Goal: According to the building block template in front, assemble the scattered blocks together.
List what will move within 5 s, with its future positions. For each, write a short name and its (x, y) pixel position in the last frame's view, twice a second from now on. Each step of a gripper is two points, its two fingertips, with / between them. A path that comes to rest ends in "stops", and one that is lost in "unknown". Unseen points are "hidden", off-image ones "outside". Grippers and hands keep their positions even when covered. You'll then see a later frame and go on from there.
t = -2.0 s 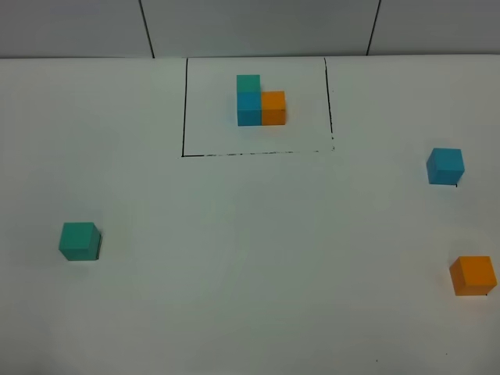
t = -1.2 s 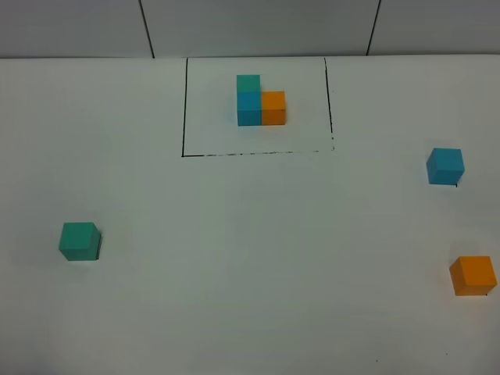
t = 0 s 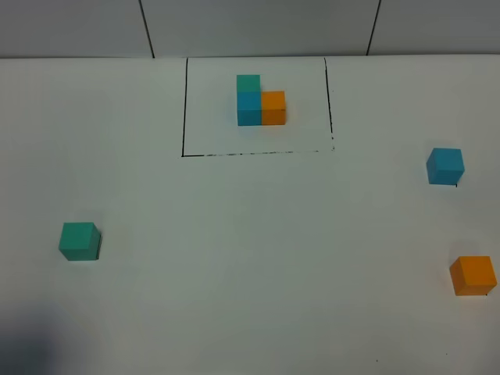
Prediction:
green cube: (80, 241) (80, 241) (80, 241) (80, 241) (80, 241) (80, 241) (82, 239) (115, 196) (202, 167) (236, 169) (243, 171)
left gripper: outside outside (70, 236)/(2, 228) (93, 240)/(23, 233) (110, 244)/(42, 239) (112, 247)/(51, 244) (105, 243)/(61, 238) (130, 205)/(100, 190) (213, 182)/(192, 161) (240, 186)/(234, 159) (246, 189)/(242, 161)

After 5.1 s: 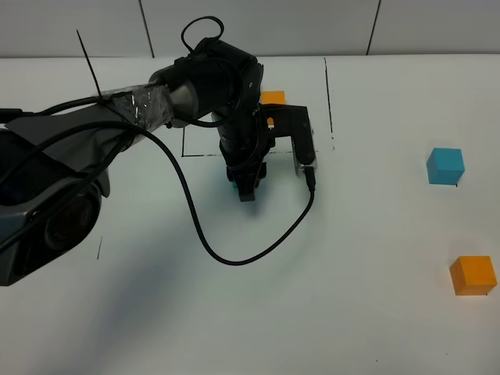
left gripper: (247, 190)/(243, 161) (244, 194)/(247, 165) (243, 203)/(249, 163) (216, 171)/(210, 132) (182, 126)/(159, 93) (104, 101)/(67, 77) (42, 98)/(0, 79) outside outside outside outside

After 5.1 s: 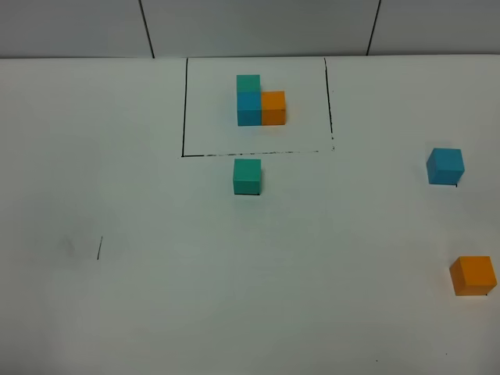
right gripper: outside outside outside outside outside outside outside (411, 167)/(480, 166) (419, 169)/(485, 166) (427, 170)/(489, 169) (429, 178)/(477, 177)

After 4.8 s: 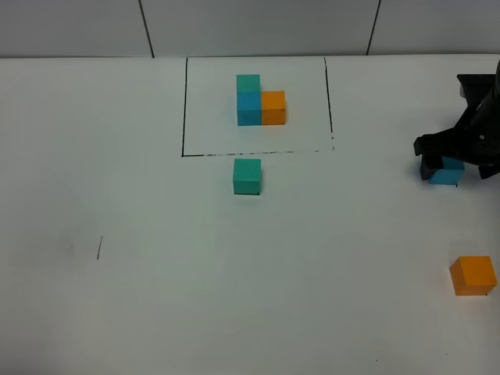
blue cube: (445, 166) (450, 166) (384, 184) (318, 201) (252, 218) (234, 208) (242, 208) (247, 206) (246, 203) (249, 199) (249, 198)
right gripper: (424, 178)/(484, 177) (433, 178)/(465, 177) (367, 196)/(400, 194) (301, 214)/(334, 210) (235, 232)/(269, 227) (217, 222)/(251, 218) (226, 220)/(260, 218) (231, 220)/(265, 217) (230, 217)/(263, 215) (232, 212)/(266, 210) (233, 211)/(266, 209)

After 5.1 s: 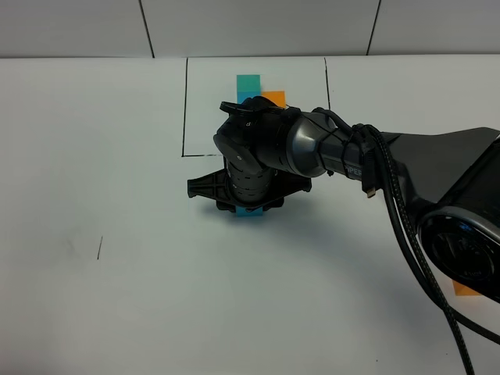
right gripper: (233, 211)/(266, 209) (221, 209)/(282, 206) (230, 188)/(309, 178) (311, 177)/(393, 160) (407, 224)/(487, 210) (428, 256)/(498, 246) (439, 288)/(498, 281) (444, 275)/(498, 270) (435, 285)/(498, 280) (445, 289)/(498, 285) (444, 295)/(498, 290)

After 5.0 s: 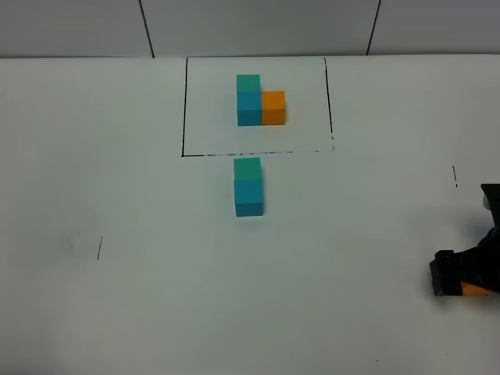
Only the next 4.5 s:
orange cube: (473, 276) (473, 276) (470, 273) (411, 234) (353, 195) (326, 189) (304, 190) (299, 198) (290, 196) (288, 195)
right gripper: (444, 295)/(498, 290) (454, 292)/(498, 285) (462, 288)/(479, 269) (413, 250)/(416, 227) (363, 212)/(353, 186) (336, 206)/(326, 180) (313, 206)/(306, 180) (307, 215)/(302, 187) (298, 214)/(295, 186) (296, 213)/(293, 185)

